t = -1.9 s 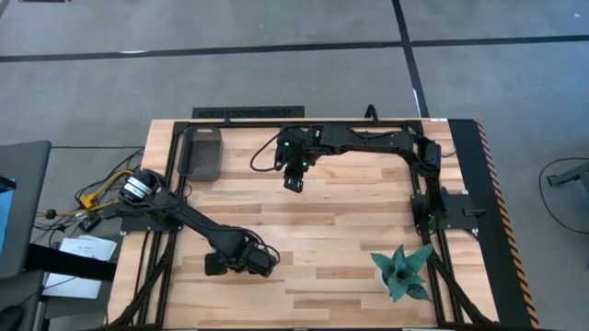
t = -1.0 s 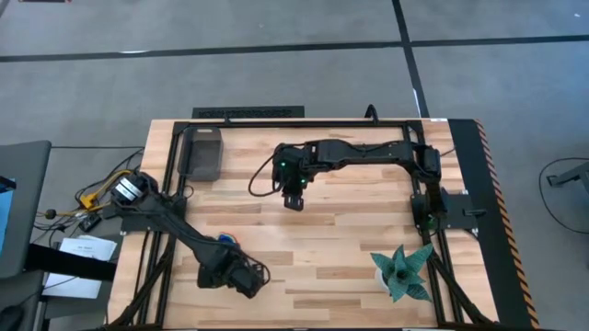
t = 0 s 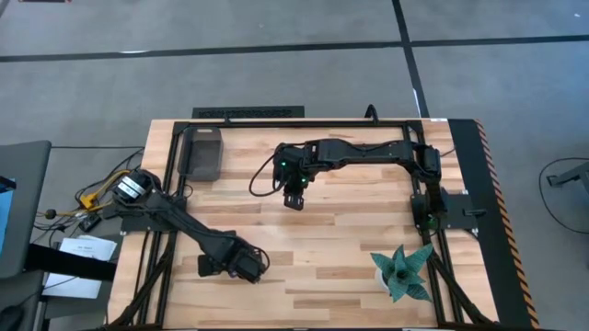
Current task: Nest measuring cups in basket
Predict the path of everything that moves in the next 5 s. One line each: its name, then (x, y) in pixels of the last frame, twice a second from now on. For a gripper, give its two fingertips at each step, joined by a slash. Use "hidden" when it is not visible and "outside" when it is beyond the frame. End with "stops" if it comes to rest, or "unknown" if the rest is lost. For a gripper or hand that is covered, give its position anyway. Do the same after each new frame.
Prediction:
stack of colorful measuring cups: hidden hidden (224, 246) (224, 244) (224, 243) (225, 239) (231, 237) (236, 235) (240, 233) (244, 233) (248, 233)
robot's left gripper: (222, 267)/(241, 264) (222, 262)/(234, 260) (216, 260)/(226, 260) (216, 259)/(226, 260) (216, 260)/(225, 261) (215, 251)/(224, 252) (220, 253)/(229, 254) (227, 251)/(236, 252) (228, 249)/(237, 250) (231, 246)/(238, 249) (234, 242)/(240, 245)
robot's right gripper: (285, 196)/(286, 191) (284, 196)/(285, 191) (284, 196)/(285, 191) (285, 196)/(286, 191) (286, 197)/(287, 191) (286, 197)/(287, 191) (286, 197)/(287, 192) (286, 198)/(287, 192) (280, 194)/(281, 189) (275, 185)/(276, 180) (277, 201)/(277, 196)

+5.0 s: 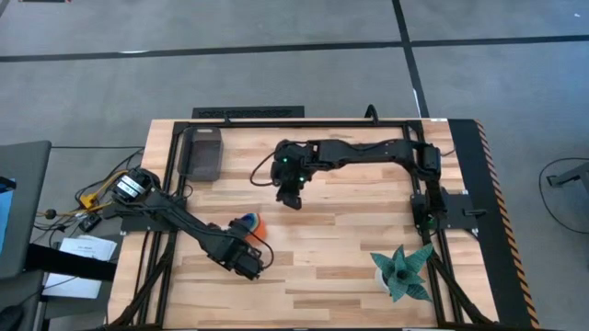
robot's left gripper: (234, 242)/(240, 245) (237, 237)/(241, 243) (239, 235)/(242, 242) (241, 237)/(244, 244) (242, 239)/(245, 246) (240, 241)/(245, 250) (239, 241)/(245, 252) (232, 226)/(236, 239) (230, 233)/(231, 240) (231, 233)/(230, 238) (235, 219)/(237, 225)
robot's right gripper: (277, 201)/(277, 196) (286, 225)/(283, 214) (283, 234)/(283, 222) (277, 233)/(277, 220) (278, 242)/(277, 231) (285, 237)/(286, 225) (284, 226)/(285, 213) (283, 219)/(286, 210) (280, 243)/(285, 234) (280, 242)/(285, 235) (276, 227)/(282, 219)

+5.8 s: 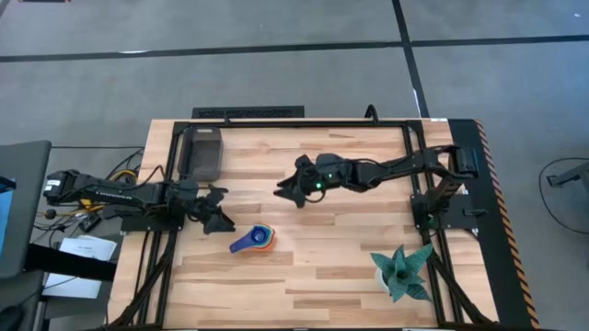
stack of colorful measuring cups: (254, 239) (254, 239) (254, 239) (254, 239) (254, 239) (254, 239) (254, 239) (254, 239) (256, 239) (256, 236) (260, 225)
robot's left gripper: (235, 224)/(235, 229) (232, 226)/(230, 230) (241, 221)/(239, 225) (245, 227)/(243, 232) (241, 236)/(238, 239) (243, 239)/(240, 243) (245, 245)/(241, 249) (243, 249)/(239, 254) (246, 247)/(244, 250) (246, 247)/(245, 248) (250, 242)/(249, 244)
robot's right gripper: (273, 194)/(277, 186) (270, 171)/(277, 167) (271, 182)/(279, 177) (270, 194)/(277, 188) (272, 199)/(278, 193) stops

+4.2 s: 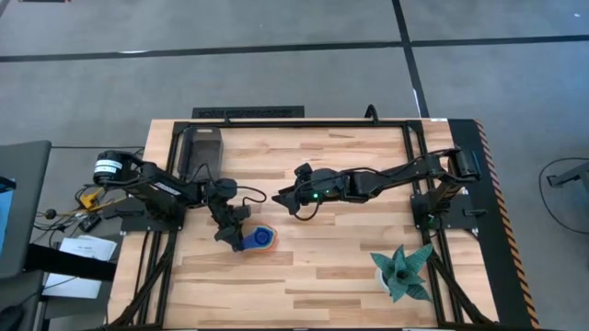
stack of colorful measuring cups: (257, 239) (256, 234) (262, 219) (270, 186) (256, 164) (243, 143) (228, 136) (209, 140) (203, 137) (208, 134) (220, 138)
gray plastic basket: (201, 154) (201, 154) (201, 154) (201, 154) (201, 154) (201, 154) (201, 154) (201, 154) (202, 152) (206, 146) (211, 140)
robot's left gripper: (246, 247)/(244, 250) (246, 247)/(245, 248) (255, 233)/(254, 234) (267, 201)/(267, 202) (270, 161)/(270, 161) (261, 147)/(262, 146) (243, 137)/(244, 136) (225, 137)/(226, 135) (218, 126)/(217, 123) (223, 114)/(223, 111) (231, 127)/(231, 125)
robot's right gripper: (272, 198)/(279, 192) (272, 198)/(279, 192) (272, 199)/(279, 193) (294, 179)/(302, 172) (322, 162)/(331, 154) (337, 137)/(347, 130) (353, 117)/(362, 111) (358, 120)/(365, 112) (354, 123)/(361, 115) stops

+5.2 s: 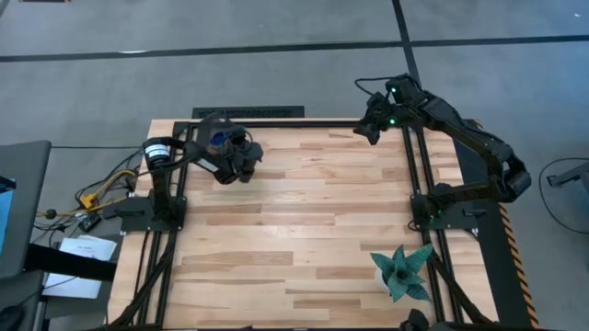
robot's left gripper: (238, 128)/(237, 125) (236, 121)/(235, 118) (227, 124)/(226, 121) (227, 127)/(227, 124) (227, 128)/(226, 124) (235, 130)/(234, 124) (239, 127)/(234, 119) (244, 128)/(241, 120) (249, 130)/(247, 118) (254, 130)/(250, 117) (259, 128)/(254, 116)

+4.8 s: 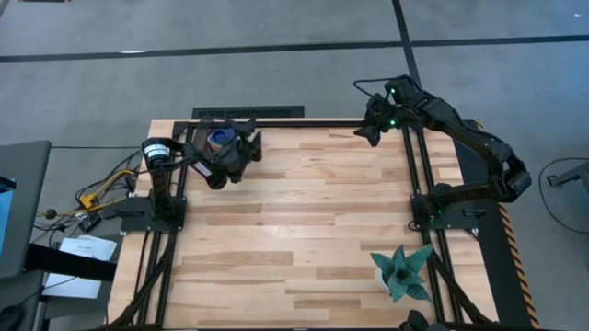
robot's left gripper: (258, 130)/(254, 118) (252, 114)/(247, 104) (243, 106)/(248, 98) (267, 107)/(284, 111) (253, 97)/(270, 99) (292, 82)/(292, 83) (274, 104)/(274, 104) (249, 124)/(249, 124) (236, 153)/(236, 153) (234, 165)/(234, 165) (233, 169)/(233, 169)
robot's right gripper: (353, 133)/(359, 124) (352, 132)/(358, 124) (348, 128)/(354, 119) (335, 142)/(340, 135) (335, 141)/(341, 134) (362, 111)/(363, 108) (374, 125)/(374, 125) (365, 136)/(365, 136) (390, 168)/(390, 167) (397, 176)/(397, 176) (393, 178)/(393, 177)

